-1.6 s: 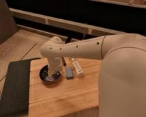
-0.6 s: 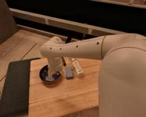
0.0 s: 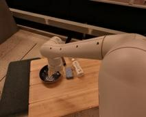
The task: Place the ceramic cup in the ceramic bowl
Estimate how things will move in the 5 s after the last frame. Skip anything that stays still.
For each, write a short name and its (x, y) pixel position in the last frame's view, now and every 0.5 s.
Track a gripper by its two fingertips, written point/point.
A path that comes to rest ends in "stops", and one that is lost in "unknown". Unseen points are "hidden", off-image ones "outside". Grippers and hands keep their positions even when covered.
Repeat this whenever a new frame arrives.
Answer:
robot's right gripper: (51, 77)/(65, 75) (51, 77)/(65, 76) (52, 66)/(65, 65) (53, 55)/(67, 54) (56, 53)/(69, 52) (61, 41)/(73, 42) (68, 39)/(80, 41) (70, 40)/(81, 42) (72, 40)/(83, 42) (74, 43)/(84, 45) (73, 49)/(83, 49)

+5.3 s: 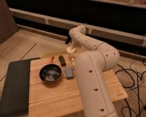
white ceramic cup: (71, 52) (71, 52) (70, 50) (65, 41) (55, 39) (51, 45) (50, 47) (47, 56) (46, 65) (46, 66) (46, 66)
robot's right gripper: (72, 51)/(82, 51) (72, 53)/(77, 54) (74, 49)/(75, 49) (68, 38)/(69, 38) (59, 39)/(59, 39) (55, 47)/(56, 46) (55, 48)/(56, 48) (50, 57)/(51, 56) (50, 63)/(51, 63) (49, 65)/(50, 64) (49, 65)/(50, 65)

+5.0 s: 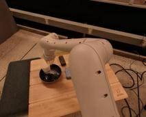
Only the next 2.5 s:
white ceramic cup: (46, 66) (47, 69) (48, 71) (49, 72) (48, 73) (48, 73)
robot's right gripper: (49, 65)/(50, 65) (50, 68)/(50, 68) (52, 71)/(54, 70) (48, 73)/(57, 69) (46, 74)/(58, 69) (44, 73)/(56, 67)

